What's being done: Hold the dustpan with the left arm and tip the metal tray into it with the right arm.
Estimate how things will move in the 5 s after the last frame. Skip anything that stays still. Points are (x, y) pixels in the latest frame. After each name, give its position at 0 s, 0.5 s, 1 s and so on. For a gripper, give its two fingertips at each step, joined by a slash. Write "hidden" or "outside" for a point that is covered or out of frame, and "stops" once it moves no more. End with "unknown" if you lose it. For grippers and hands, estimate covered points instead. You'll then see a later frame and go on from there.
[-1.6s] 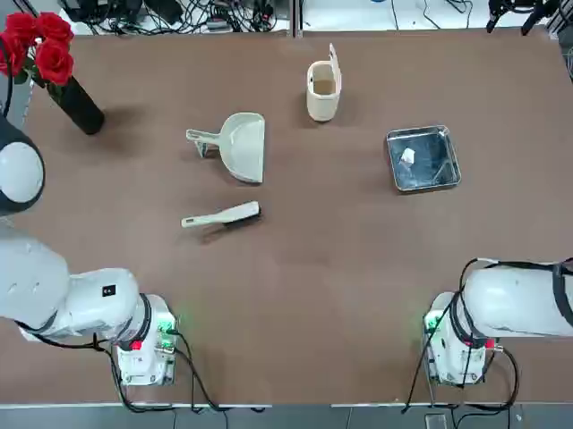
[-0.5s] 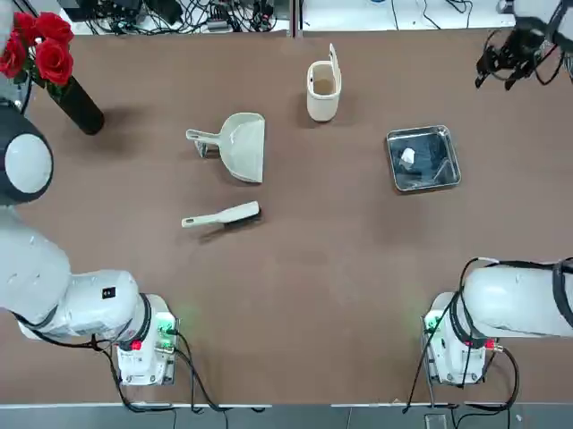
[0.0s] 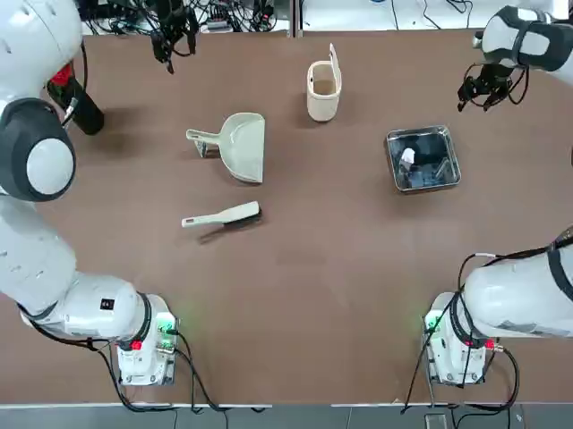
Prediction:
pale green dustpan: (238, 146) (238, 146) (238, 146) (238, 146) (238, 146) (238, 146) (238, 146) (238, 145) (240, 141) (244, 131) (266, 135)
metal tray: (423, 158) (423, 158) (423, 158) (423, 158) (423, 158) (422, 158) (421, 154) (425, 141) (427, 128) (426, 121) (412, 115)
crumpled white paper: (407, 156) (407, 156) (407, 156) (407, 156) (407, 156) (407, 157) (405, 153) (405, 140) (405, 130) (402, 123) (387, 116)
left gripper: (171, 73)/(192, 52) (179, 97)/(195, 76) (187, 122)/(198, 99) (194, 146)/(201, 123) (199, 152)/(204, 130) (200, 149)/(202, 136) (198, 145)/(200, 135) (199, 143)/(200, 134) (201, 138)/(203, 129) (205, 126)/(208, 118) (226, 129)/(229, 120)
right gripper: (459, 111)/(485, 110) (455, 120)/(475, 123) (450, 129)/(465, 136) (445, 139)/(455, 149) (443, 139)/(452, 150) (443, 142)/(448, 148) (445, 135)/(449, 141) (451, 118)/(455, 123) (455, 105)/(459, 110) (456, 96)/(459, 102) (444, 89)/(448, 94)

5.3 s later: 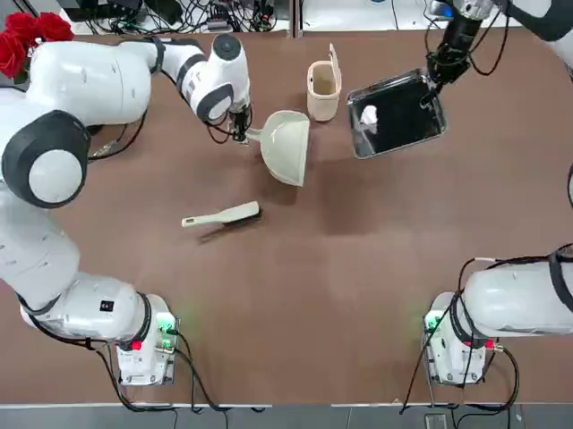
pale green dustpan: (281, 146) (299, 130) (303, 133) (307, 136) (309, 139) (310, 140) (310, 140) (303, 140) (287, 135) (268, 128) (255, 107)
metal tray: (396, 114) (370, 123) (357, 122) (344, 121) (339, 112) (342, 103) (340, 97) (344, 94) (356, 88) (369, 81) (395, 80)
crumpled white paper: (369, 115) (335, 123) (324, 124) (313, 125) (312, 120) (318, 129) (302, 143) (293, 148) (276, 142) (257, 133) (244, 112)
left gripper: (241, 139)/(244, 130) (255, 130)/(257, 121) (260, 133)/(262, 124) (265, 137)/(267, 128) (266, 138)/(268, 129) (267, 138)/(268, 129) (267, 138)/(268, 129) (262, 138)/(263, 129) (246, 129)/(247, 121) (227, 118)/(228, 109) (212, 97)/(215, 89)
right gripper: (429, 87)/(433, 91) (405, 93)/(409, 97) (387, 89)/(391, 94) (369, 86)/(373, 90) (361, 73)/(365, 78) (362, 62)/(366, 67) (359, 56)/(363, 60) (365, 52)/(370, 56) (382, 49)/(387, 54) (401, 48)/(405, 52) (431, 48)/(436, 53)

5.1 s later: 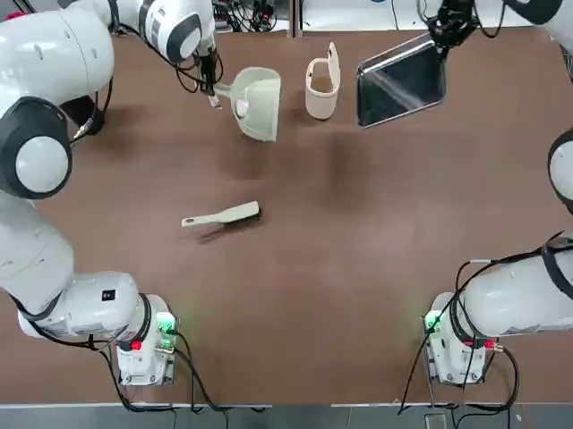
pale green dustpan: (252, 102) (250, 53) (269, 35) (272, 20) (283, 23) (291, 25) (296, 26) (300, 24) (303, 24) (305, 24) (308, 25)
metal tray: (401, 80) (428, 98) (431, 129) (427, 146) (424, 151) (423, 155) stops
crumpled white paper: (242, 107) (239, 62) (258, 48) (261, 35) (274, 40) (282, 45) (288, 45) (291, 46) hidden hidden hidden
left gripper: (209, 92)/(212, 84) (205, 48)/(207, 39) (228, 40)/(230, 30) (238, 21)/(240, 13) (253, 18)/(255, 9) (264, 13)/(266, 4) (272, 10)/(274, 2) (274, 9)/(276, 2) outside outside outside
right gripper: (438, 48)/(442, 53) (463, 73)/(466, 79) (460, 113)/(464, 118) (454, 133)/(457, 139) (451, 139)/(455, 144) (449, 141)/(454, 149) (449, 137)/(458, 148) (460, 121)/(475, 127) (475, 85)/(499, 85) (478, 51)/(508, 47) (480, 33)/(513, 26)

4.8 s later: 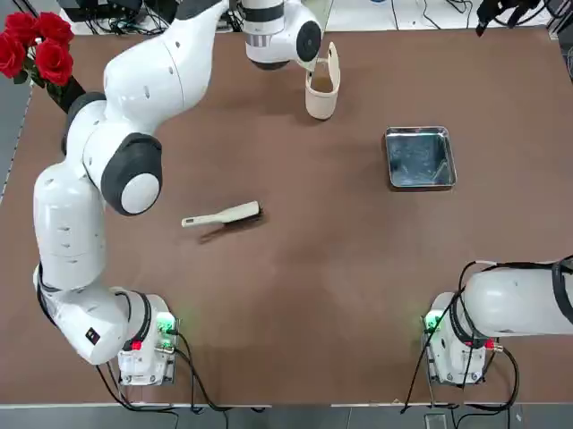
pale green dustpan: (307, 25) (309, 25) (310, 26) (311, 26) (311, 25) (310, 24) (312, 24) (315, 25) (317, 26) stops
right gripper: (478, 35)/(510, 27) (482, 30)/(516, 24) (486, 25)/(522, 21) (490, 21)/(527, 19) stops

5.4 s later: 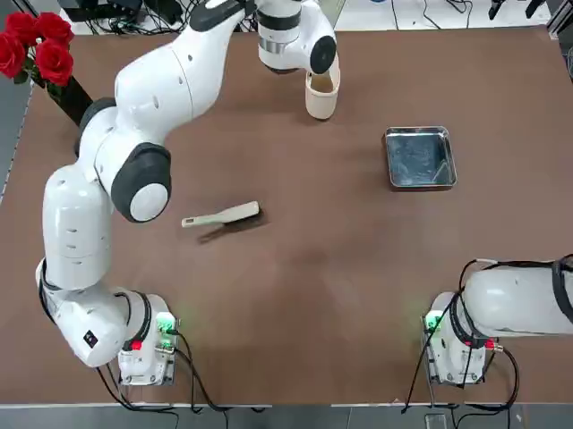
pale green dustpan: (319, 20) (301, 12) (272, 27) (245, 74) (236, 123) (236, 128) (237, 150) (238, 155) (239, 159) stops
left gripper: outside outside (236, 24)/(238, 15) (206, 72)/(209, 63) (192, 114)/(194, 105) (193, 123)/(195, 114) (196, 147)/(198, 138) (197, 150)/(200, 140) (199, 154)/(202, 142) (191, 138)/(195, 123) (181, 118)/(186, 99)

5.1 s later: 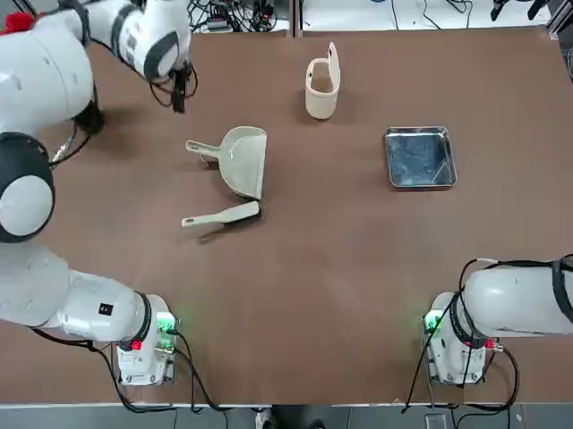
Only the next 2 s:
left gripper: (179, 114)/(184, 95) (161, 80)/(176, 54) (147, 58)/(173, 38) outside outside
right gripper: (493, 21)/(531, 20) (493, 16)/(530, 15) (488, 14)/(524, 14) (486, 15)/(521, 15) (484, 16)/(519, 16)

